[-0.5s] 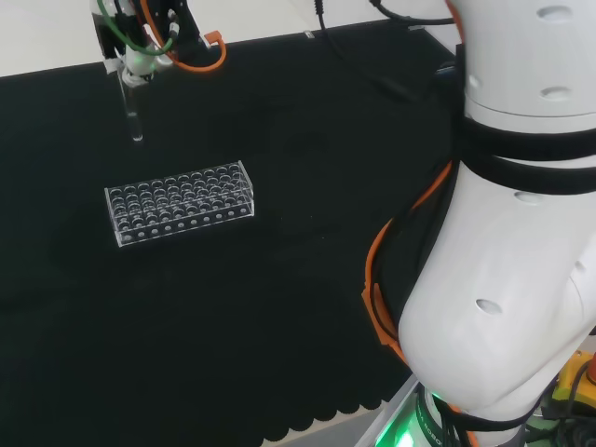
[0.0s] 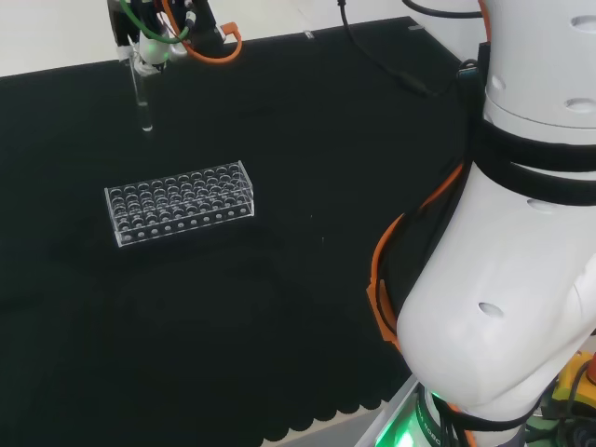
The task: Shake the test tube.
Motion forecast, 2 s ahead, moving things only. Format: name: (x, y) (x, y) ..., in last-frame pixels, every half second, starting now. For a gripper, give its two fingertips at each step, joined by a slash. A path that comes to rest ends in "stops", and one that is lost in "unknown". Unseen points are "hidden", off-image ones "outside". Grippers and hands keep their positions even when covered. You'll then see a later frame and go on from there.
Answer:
clear glass test tube: (140, 89) (98, 97) (75, 104) (162, 90) (153, 90)
robot gripper: (141, 69)/(126, 54) (101, 75)/(85, 60) (79, 81)/(61, 65) (159, 69)/(146, 54) (153, 70)/(139, 55)

